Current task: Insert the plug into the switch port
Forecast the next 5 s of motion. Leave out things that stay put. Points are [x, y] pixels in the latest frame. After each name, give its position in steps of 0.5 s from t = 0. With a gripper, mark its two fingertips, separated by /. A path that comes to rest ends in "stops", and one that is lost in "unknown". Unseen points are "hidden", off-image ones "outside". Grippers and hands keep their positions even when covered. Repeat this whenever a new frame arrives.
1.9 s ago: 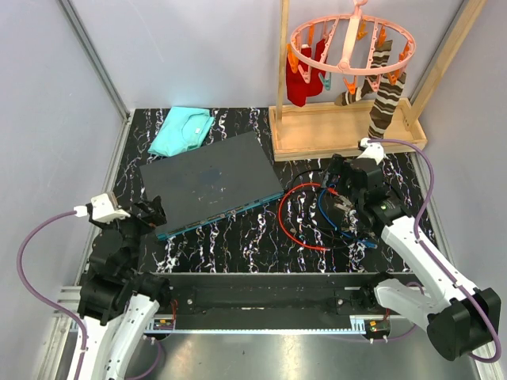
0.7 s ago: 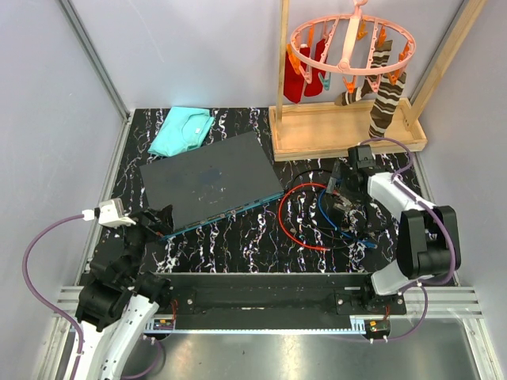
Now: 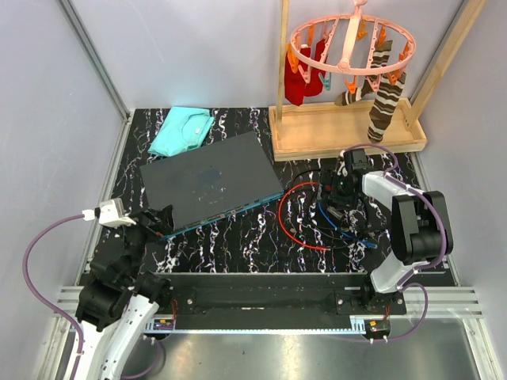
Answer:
small silver plug: [335, 212] [333, 215] [332, 216] [334, 214] [335, 207] [334, 204] [333, 205] [336, 207] [313, 200] [269, 200] [246, 206]
left gripper: [171, 207]/[171, 232] [171, 207]/[171, 232] [171, 207]/[171, 232] [171, 207]/[171, 232] [171, 207]/[171, 232] [171, 207]/[171, 232] [172, 207]/[172, 232] [172, 207]/[172, 232] [186, 204]/[181, 228] [216, 199]/[203, 219] [235, 197]/[221, 213]
right gripper: [319, 201]/[339, 210] [324, 206]/[339, 215] [327, 209]/[338, 217] [330, 210]/[340, 215] [331, 203]/[340, 208] [331, 202]/[338, 207] [331, 204]/[337, 209] [334, 205]/[339, 210] [312, 198]/[315, 203] [270, 199]/[270, 205] [247, 203]/[247, 209]

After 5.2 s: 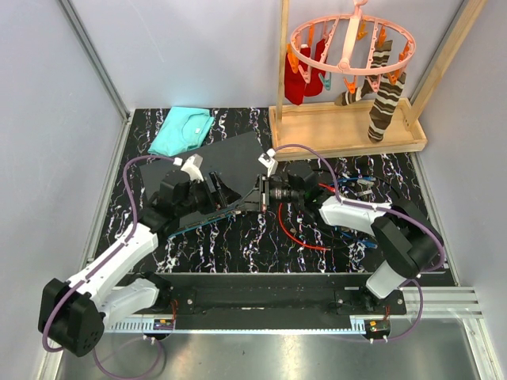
small silver plug: [240, 209] [232, 211] [223, 213] [220, 209] [218, 210] [216, 211] [227, 213] [241, 215] stops
left gripper: [241, 197]/[227, 211] [237, 200]/[228, 208] [224, 202]/[220, 207] [221, 198]/[217, 204] [220, 199]/[216, 206] [217, 197]/[213, 207] [202, 188]/[197, 207] [182, 194]/[182, 216] [180, 199]/[182, 221] stops
right gripper: [241, 204]/[241, 210] [234, 207]/[234, 213] [224, 211]/[226, 217] [222, 211]/[222, 216] [220, 211]/[218, 215] [218, 211]/[216, 215] [229, 213]/[226, 216] [244, 216]/[239, 218] stops

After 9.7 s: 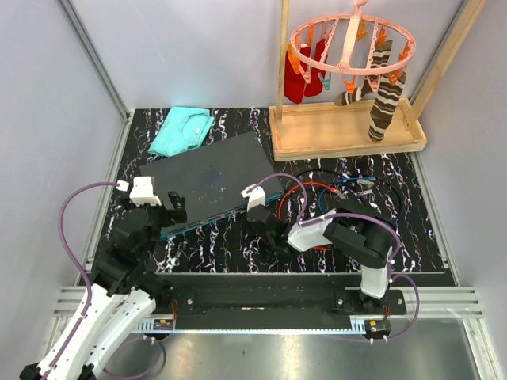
left gripper: [183, 199]/[185, 221] [183, 199]/[186, 221] [184, 199]/[186, 221] [184, 199]/[186, 221] [186, 196]/[189, 218] [197, 166]/[201, 187] [204, 133]/[207, 153] [205, 126]/[207, 144] [206, 126]/[209, 144] [208, 128]/[211, 145] [211, 131]/[213, 147]
right gripper: [246, 212]/[241, 215] [246, 212]/[241, 215] [246, 212]/[242, 215] [245, 209]/[239, 212] [244, 205]/[237, 208] [252, 206]/[246, 211] [255, 211]/[251, 216] [252, 212]/[249, 216] [247, 210]/[244, 214] [243, 208]/[240, 211] [240, 208]/[237, 211]

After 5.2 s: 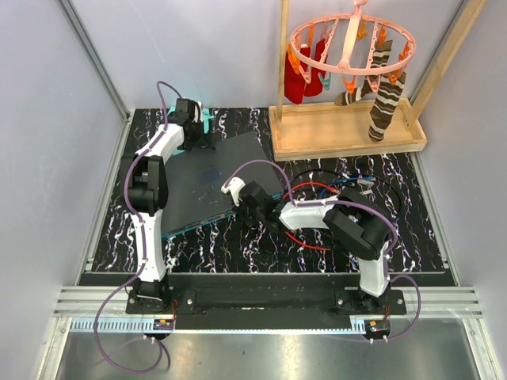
left gripper: [212, 131]/[213, 148] [212, 131]/[213, 148] [211, 131]/[213, 148] [211, 131]/[213, 148] [211, 131]/[212, 147] [209, 143]/[211, 161] [206, 156]/[210, 176] [206, 162]/[210, 183] stops
right gripper: [239, 208]/[236, 211] [254, 207]/[251, 213] [253, 206]/[251, 213] [252, 205]/[252, 213] [251, 204]/[252, 214] [284, 195]/[291, 207] [318, 186]/[332, 200] [332, 184]/[351, 200] [330, 191]/[347, 203] [332, 191]/[345, 199] [334, 188]/[345, 195]

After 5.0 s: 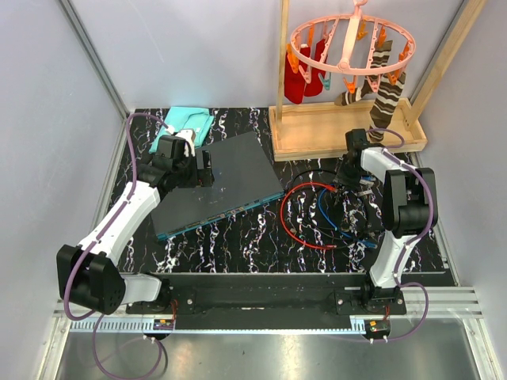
small silver plug: [338, 198] [338, 202] [337, 205] [337, 206] [335, 205] [326, 201] [310, 194] [306, 191] [307, 190] [308, 189] [279, 180]
left gripper: [209, 164]/[212, 184] [211, 165]/[213, 185] [213, 166]/[216, 186] [214, 166]/[217, 186] [222, 169]/[224, 189] [244, 177]/[243, 195] [278, 187]/[272, 203] [296, 188]/[289, 205] [305, 185]/[300, 203] [306, 190]/[304, 196] [273, 180]/[274, 186]
right gripper: [334, 188]/[345, 195] [337, 194]/[344, 198] [337, 197]/[343, 200] [337, 198]/[342, 202] [335, 199]/[340, 202] [327, 195]/[331, 198] [314, 186]/[317, 192] [310, 184]/[313, 189] [311, 184]/[314, 189] [312, 183]/[314, 189] [304, 179]/[318, 196]

